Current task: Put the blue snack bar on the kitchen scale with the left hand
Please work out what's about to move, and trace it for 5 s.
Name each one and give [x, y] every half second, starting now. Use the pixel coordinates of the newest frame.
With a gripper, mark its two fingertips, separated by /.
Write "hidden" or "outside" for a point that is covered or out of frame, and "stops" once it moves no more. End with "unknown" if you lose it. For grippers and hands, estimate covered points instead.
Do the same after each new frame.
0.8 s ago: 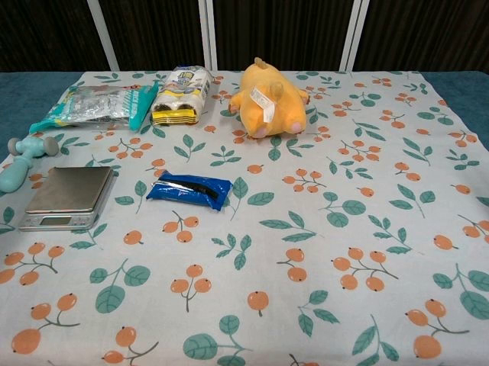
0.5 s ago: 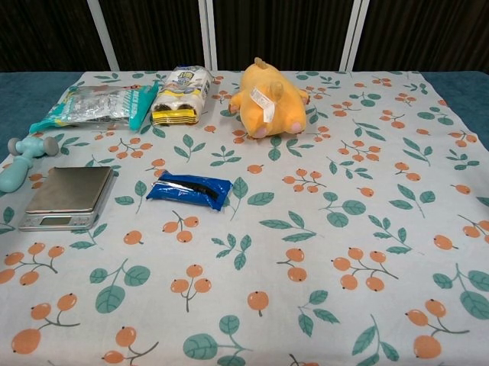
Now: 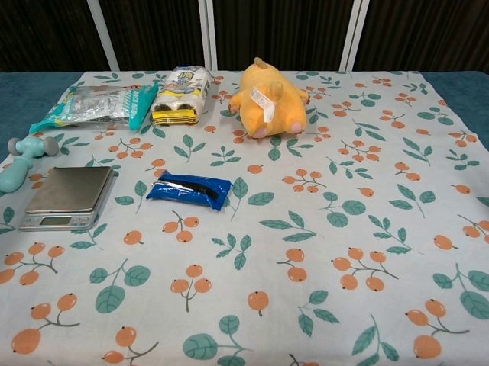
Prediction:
blue snack bar: [189, 190] [189, 190] [189, 190] [189, 190] [189, 190] [190, 189] [178, 179] [120, 163] [58, 167] [54, 178] [52, 180]
left gripper: outside outside [24, 143]/[70, 56] [114, 179]/[157, 107] [158, 193]/[192, 143] [188, 202]/[213, 170] [177, 192]/[197, 165] [119, 177]/[140, 149] [53, 178]/[78, 149] [44, 183]/[80, 143] [44, 181]/[90, 126]

